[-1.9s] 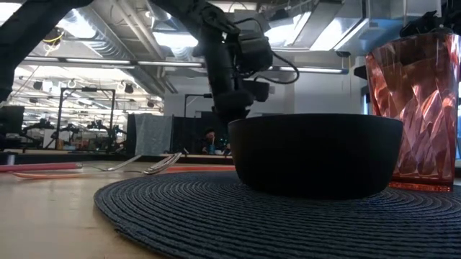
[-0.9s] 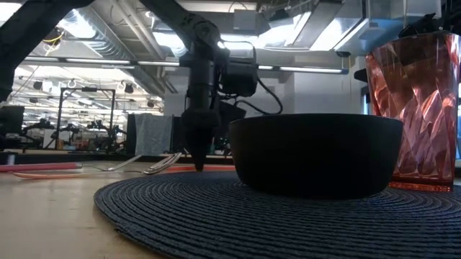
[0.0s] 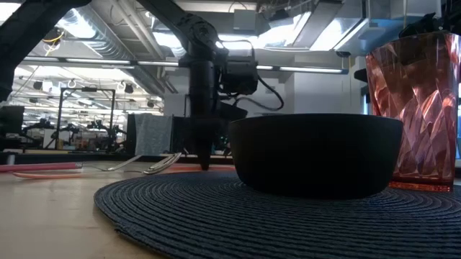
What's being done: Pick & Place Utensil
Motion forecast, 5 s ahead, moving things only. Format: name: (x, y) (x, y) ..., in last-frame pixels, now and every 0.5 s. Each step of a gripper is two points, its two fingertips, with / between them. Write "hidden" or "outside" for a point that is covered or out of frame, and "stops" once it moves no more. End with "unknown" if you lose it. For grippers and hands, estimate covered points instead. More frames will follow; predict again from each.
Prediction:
red straw: (212, 168) (242, 109) (270, 33) (289, 25) (311, 35) (316, 38) (316, 36) (317, 33) stops
robot's left gripper: (205, 169)/(205, 169) (225, 114)/(225, 114) (264, 41)/(264, 40) (290, 19)/(290, 19) (306, 47)/(306, 47) (306, 53)/(306, 53) (306, 54)/(306, 54) (311, 44)/(311, 44) stops
robot's right gripper: (357, 79)/(357, 79) (357, 80)/(357, 80) (365, 54)/(361, 57) outside/(376, 3) outside outside outside outside outside outside outside

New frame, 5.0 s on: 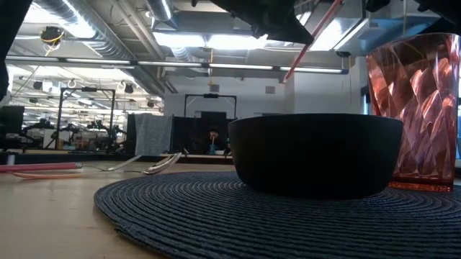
red straw: (317, 30) (320, 35) (322, 37) (322, 43) (319, 48) (304, 51) (336, 16) (398, 10) (420, 15) (414, 37) (412, 54)
robot's left gripper: (312, 42)/(312, 42) (290, 54)/(293, 55) (211, 50)/(212, 51) (161, 39)/(161, 39) (140, 49)/(140, 49) (136, 84)/(136, 84) (136, 87)/(136, 87) stops

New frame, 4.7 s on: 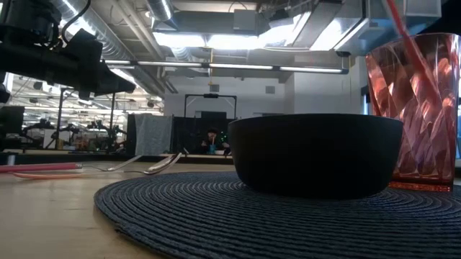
red straw: (411, 49) (412, 57) (408, 66) (389, 76) stops
robot's left gripper: (135, 88)/(135, 88) (135, 88)/(135, 88) (134, 92)/(134, 92) (134, 92)/(134, 92) (134, 94)/(134, 94) (134, 93)/(134, 93) (133, 96)/(133, 95) (132, 99)/(132, 99) (131, 106)/(131, 106) (102, 101)/(102, 101) (78, 132)/(78, 131)

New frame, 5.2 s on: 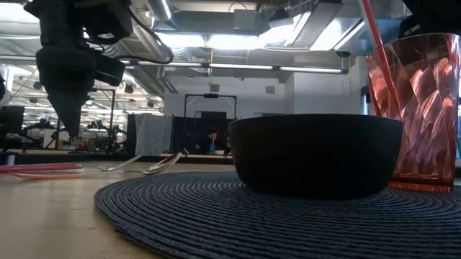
pink-handled fork: (68, 166) (68, 166) (68, 166) (68, 167) (83, 152) (114, 131) (174, 120) (233, 109) (280, 103) (278, 115) (275, 118)
robot's left gripper: (76, 135)/(76, 133) (74, 150)/(72, 151) (74, 168)/(71, 174) (71, 175)/(70, 176) (94, 157)/(94, 158) (116, 125)/(115, 126) (186, 67)/(183, 68) (246, 60)/(243, 63) (266, 103)/(263, 106) (261, 116)/(257, 119) (261, 118)/(257, 122)

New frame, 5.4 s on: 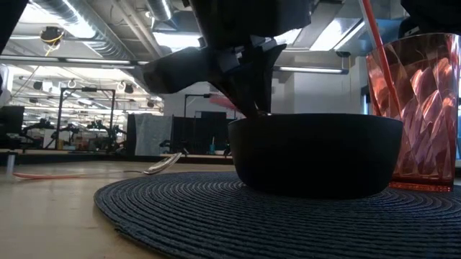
pink-handled fork: (271, 121) (274, 144) stops
robot's left gripper: (265, 115)/(256, 120) (265, 104)/(259, 109) (205, 19)/(205, 19) (160, 69)/(160, 69) (138, 38)/(138, 38) (119, 101)/(119, 101) (119, 100)/(119, 100) (115, 139)/(115, 137) (127, 163)/(125, 162) (121, 181)/(119, 184) (119, 183)/(119, 183)

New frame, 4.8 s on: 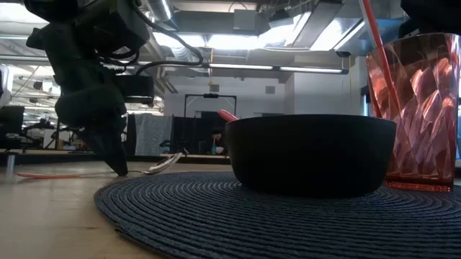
orange-handled spoon: (102, 172) (111, 168) (131, 131) (144, 102) (158, 73) (167, 68) (174, 64) (156, 71) (138, 78) (192, 50) (228, 93)
robot's left gripper: (119, 183)/(118, 184) (127, 172)/(127, 172) (146, 133)/(146, 133) (153, 114)/(153, 114) (174, 74)/(174, 74) (178, 70)/(178, 70) (181, 65)/(181, 65) (160, 43)/(160, 43) (154, 78)/(154, 78) (209, 52)/(209, 52) (240, 98)/(240, 98)

